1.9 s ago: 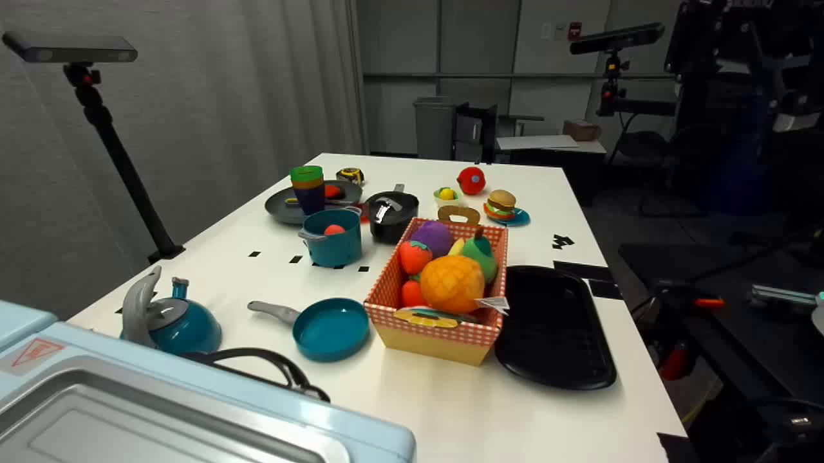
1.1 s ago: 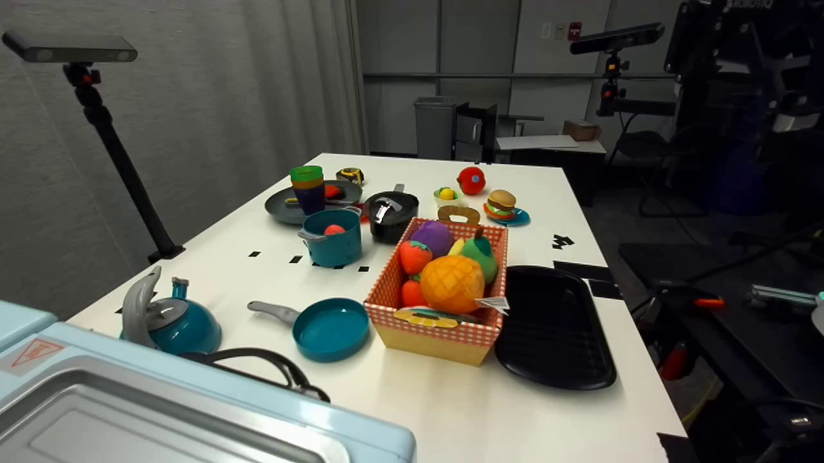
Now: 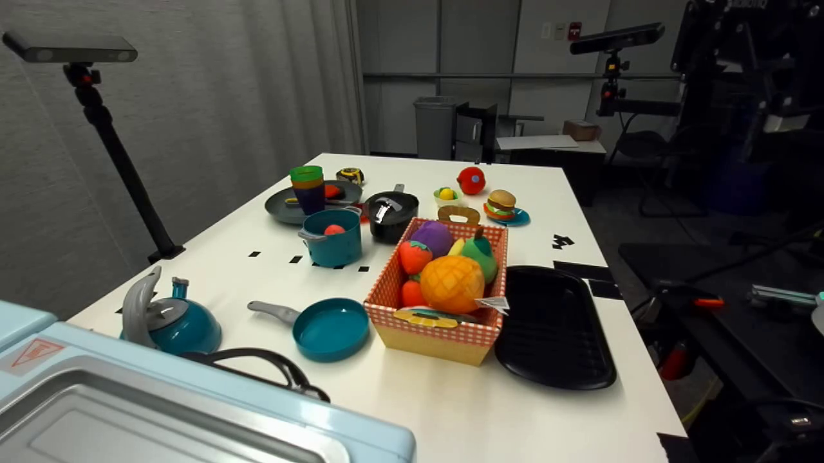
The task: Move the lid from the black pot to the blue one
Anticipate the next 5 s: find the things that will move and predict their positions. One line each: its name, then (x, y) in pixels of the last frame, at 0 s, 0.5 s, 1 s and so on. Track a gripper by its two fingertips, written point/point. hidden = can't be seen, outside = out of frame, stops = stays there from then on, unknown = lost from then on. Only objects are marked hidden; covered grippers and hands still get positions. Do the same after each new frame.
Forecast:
robot gripper: (767, 159)/(698, 144) (760, 158)/(698, 143) (756, 158)/(698, 143) (744, 158)/(694, 143) (742, 158)/(693, 143) (733, 158)/(691, 143) (729, 160)/(691, 144) (731, 161)/(693, 145) (730, 161)/(692, 145) (703, 167)/(677, 150) (630, 187)/(637, 163)

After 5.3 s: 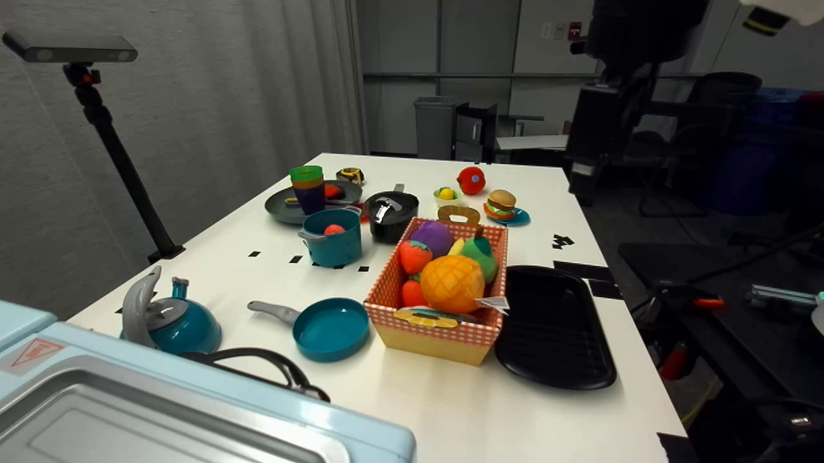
robot gripper: (581, 201)/(610, 172) (523, 181)/(566, 153) (482, 162)/(519, 151) (460, 154)/(486, 159) (445, 158)/(475, 151) (431, 161)/(464, 143) (407, 170)/(440, 147) (386, 174)/(416, 154) (386, 175)/(415, 156) (388, 187)/(417, 167) (387, 200)/(417, 179)

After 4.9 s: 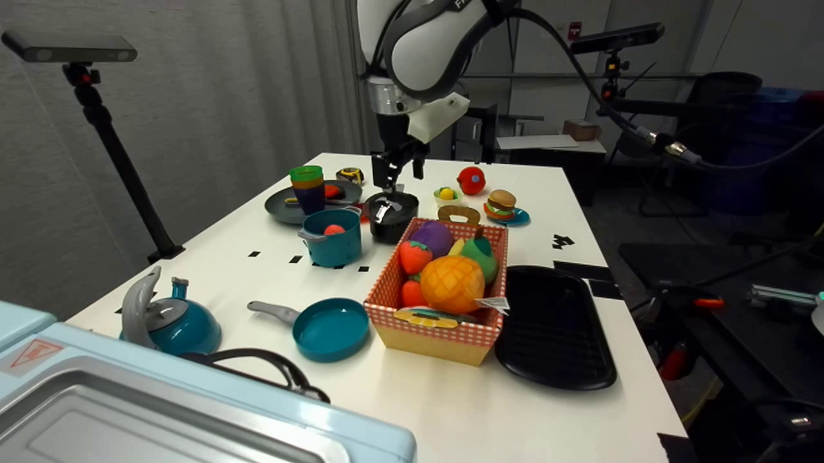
glass pot lid with gray handle: (389, 207) (389, 207) (389, 207) (387, 204) (385, 198) (369, 186) (349, 195) (335, 213) (329, 223) stops
robot gripper: (389, 198)/(418, 177) (373, 214)/(406, 192) (363, 214)/(395, 198) (370, 204)/(385, 194) (376, 197)/(384, 191) (362, 185)/(369, 180) (341, 194)/(350, 188) (326, 213)/(335, 206) (319, 223)/(330, 215) (316, 223)/(333, 211) (313, 219)/(344, 198)

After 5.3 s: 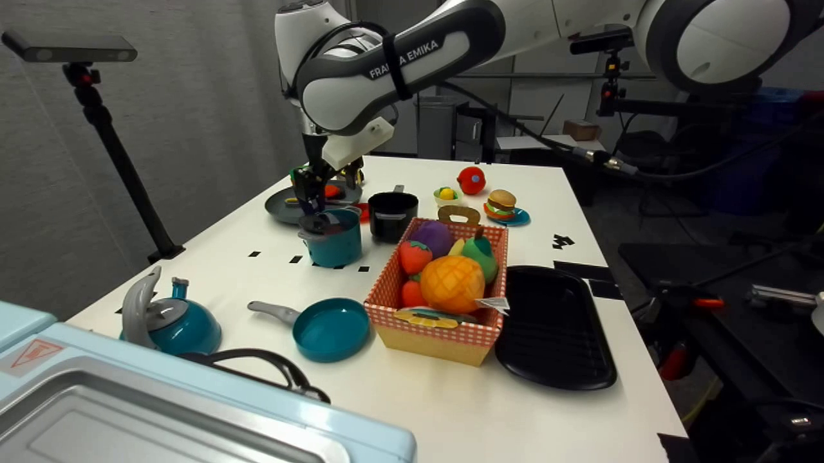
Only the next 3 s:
robot gripper: (312, 217)/(350, 190) (304, 180)/(341, 158) (313, 135)/(348, 119) (359, 100)/(385, 86) (402, 91)/(421, 78) (421, 93)/(437, 83) (438, 95)/(451, 86)

